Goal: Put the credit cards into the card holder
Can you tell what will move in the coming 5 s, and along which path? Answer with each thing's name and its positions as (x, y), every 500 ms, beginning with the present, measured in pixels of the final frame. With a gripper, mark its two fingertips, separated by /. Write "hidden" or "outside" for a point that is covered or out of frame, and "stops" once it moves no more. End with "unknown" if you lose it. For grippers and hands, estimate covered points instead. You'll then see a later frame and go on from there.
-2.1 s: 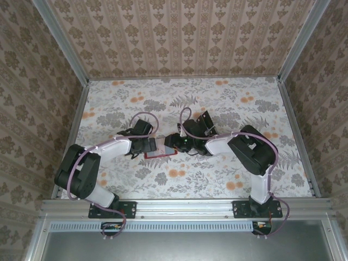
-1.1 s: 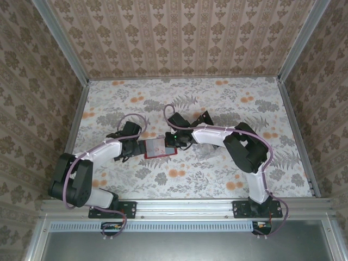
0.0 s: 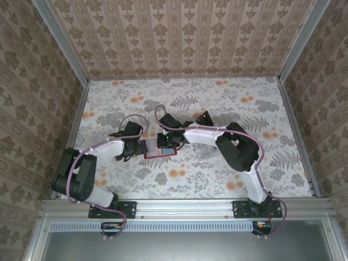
pale pink credit card: (154, 147) (154, 147) (153, 147) (152, 147) (152, 147) (151, 147) (150, 147) (149, 147) stops
robot's left gripper: (125, 152)/(142, 146) (124, 152)/(142, 146) (123, 152)/(141, 146) (123, 152)/(141, 146) (123, 152)/(141, 146) (124, 152)/(141, 146) (120, 142)/(138, 135) (119, 142)/(137, 135) (120, 142)/(137, 135) (122, 141)/(139, 134) (129, 144)/(146, 137)
robot's right gripper: (158, 143)/(158, 143) (157, 142)/(157, 142) (159, 140)/(159, 140) (159, 142)/(160, 142) (156, 143)/(156, 143) (155, 142)/(155, 142) (154, 137)/(156, 137) (156, 139)/(156, 139) (154, 143)/(154, 143) (156, 140)/(161, 140) (167, 137)/(176, 137)

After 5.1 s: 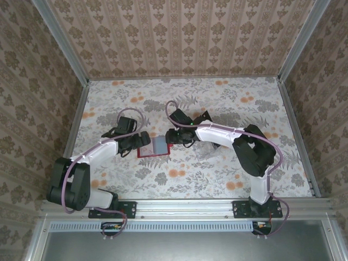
red card holder: (153, 147) (153, 147) (153, 146) (153, 146) (153, 146) (154, 145) (156, 144) (160, 144) stops
robot's left gripper: (130, 143)/(146, 136) (131, 142)/(147, 135) (136, 143)/(152, 136) (138, 142)/(154, 136) (135, 142)/(152, 136) (136, 142)/(153, 137) (143, 132)/(158, 126) (158, 134)/(172, 128) (160, 139)/(175, 133) (157, 138)/(172, 132) (135, 134)/(152, 128)
robot's right gripper: (167, 137)/(176, 137) (171, 137)/(172, 137) (173, 141)/(174, 141) (173, 141)/(174, 141) (173, 141)/(173, 141) (172, 141)/(172, 141) (171, 141)/(171, 141) (173, 141)/(176, 141) (181, 134)/(186, 134) (184, 133)/(187, 134) (166, 137)/(167, 137)

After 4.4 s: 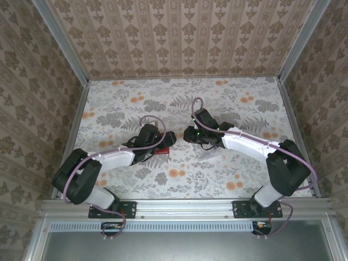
robot's left gripper: (159, 139)/(174, 133) (139, 132)/(155, 125) (129, 140)/(148, 136) (132, 139)/(150, 135) (133, 140)/(151, 137) (135, 135)/(152, 131) (139, 134)/(156, 130) stops
robot's right gripper: (185, 133)/(189, 134) (170, 137)/(171, 137) (162, 135)/(163, 135) (162, 142)/(163, 142) (163, 144)/(164, 144) (163, 144)/(164, 144) (163, 144)/(164, 144) (163, 144)/(164, 144) (165, 141)/(166, 141) (169, 131)/(174, 132) (167, 133)/(173, 133)

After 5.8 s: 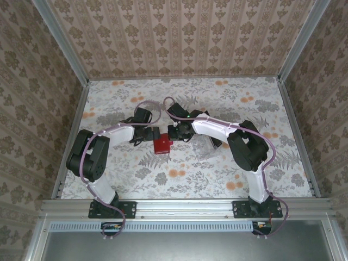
robot's right gripper: (171, 135)/(172, 135) (165, 134)/(166, 134) (163, 139)/(163, 139) stops

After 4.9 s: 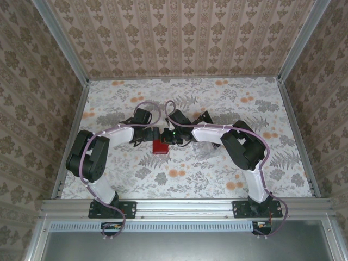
robot's left gripper: (139, 135)/(157, 132) (139, 135)/(157, 132) (139, 135)/(157, 132) (139, 135)/(157, 132) (139, 135)/(157, 132) (139, 135)/(157, 132) (139, 135)/(156, 132) (134, 126)/(152, 121) (110, 107)/(130, 101) (96, 126)/(115, 121) (99, 126)/(118, 122)
robot's right gripper: (160, 139)/(160, 139) (160, 139)/(160, 139) (161, 140)/(161, 140) (161, 140)/(161, 140) (161, 140)/(161, 140) (161, 140)/(161, 140) (159, 139)/(163, 140) (157, 131)/(165, 132) (208, 99)/(226, 103) (248, 108)/(268, 116) (246, 121)/(266, 126)

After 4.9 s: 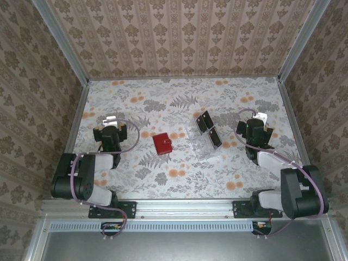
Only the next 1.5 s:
robot's right gripper: (246, 120)/(266, 125) (240, 121)/(259, 124) (236, 117)/(255, 118) (235, 117)/(254, 117)

